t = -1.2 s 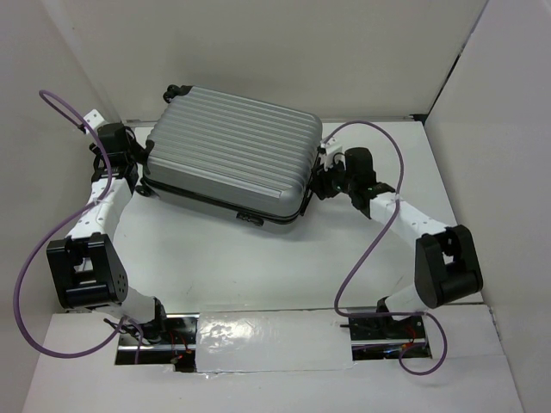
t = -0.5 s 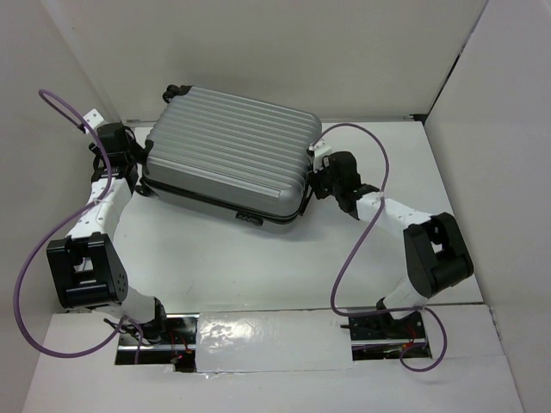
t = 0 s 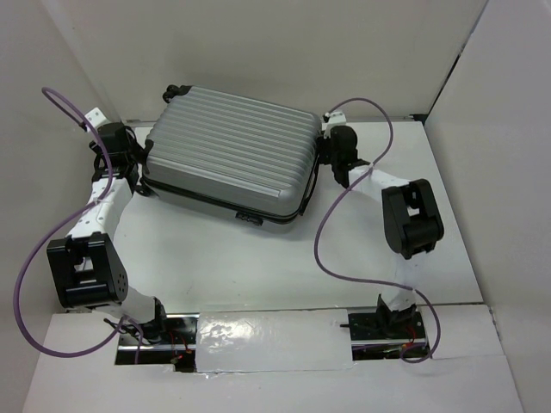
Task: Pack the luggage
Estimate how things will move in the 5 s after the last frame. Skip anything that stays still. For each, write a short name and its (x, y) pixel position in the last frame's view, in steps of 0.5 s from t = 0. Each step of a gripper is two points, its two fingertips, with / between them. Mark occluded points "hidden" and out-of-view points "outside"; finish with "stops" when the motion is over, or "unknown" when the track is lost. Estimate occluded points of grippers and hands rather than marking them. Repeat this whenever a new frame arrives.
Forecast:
silver ribbed hard-shell suitcase: (232, 155) (235, 152) (243, 157) (237, 165) (238, 165) (240, 165) (240, 165) (238, 166) (231, 168) (226, 169) (221, 167)
robot's left gripper: (118, 154)/(130, 145) (124, 166)/(124, 166) (95, 138)/(122, 122) (258, 160)/(286, 176) (304, 210)/(326, 234) (310, 215)/(328, 236) (309, 211)/(327, 224) (310, 217)/(310, 217) (297, 230)/(298, 231) (292, 240)/(293, 241) (291, 238)/(292, 239)
robot's right gripper: (324, 148)/(324, 148) (325, 140)/(325, 140) (334, 162)/(334, 162) (326, 187)/(326, 187) (329, 187)/(329, 187) (331, 187)/(331, 187) (332, 187)/(332, 187) (333, 187)/(333, 187) (331, 181)/(331, 181) (306, 164)/(306, 164) (285, 147)/(285, 147)

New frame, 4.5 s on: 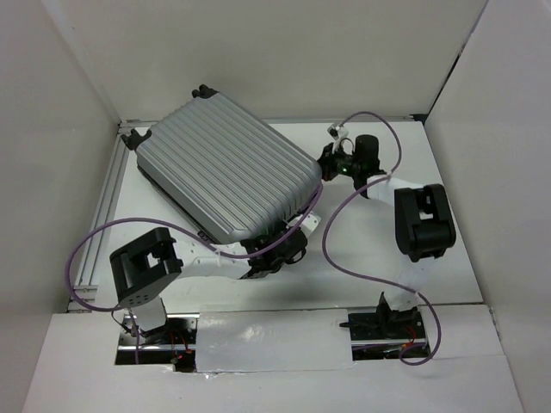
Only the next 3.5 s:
silver ribbed hard-shell suitcase: (226, 169) (222, 168) (220, 166) (230, 163) (240, 155) stops
robot's left gripper: (292, 240)/(293, 240) (291, 239)/(292, 239) (288, 235)/(289, 236) (301, 225)/(302, 226) (323, 194)/(338, 203) (335, 171)/(358, 188) (290, 130)/(325, 144) (166, 187)/(199, 177)
robot's right gripper: (308, 166)/(308, 166) (286, 148)/(286, 148) (282, 141)/(286, 136) (322, 89)/(342, 84) (362, 96)/(389, 101) (372, 116)/(400, 126) (387, 129)/(414, 145) (386, 139)/(413, 156)

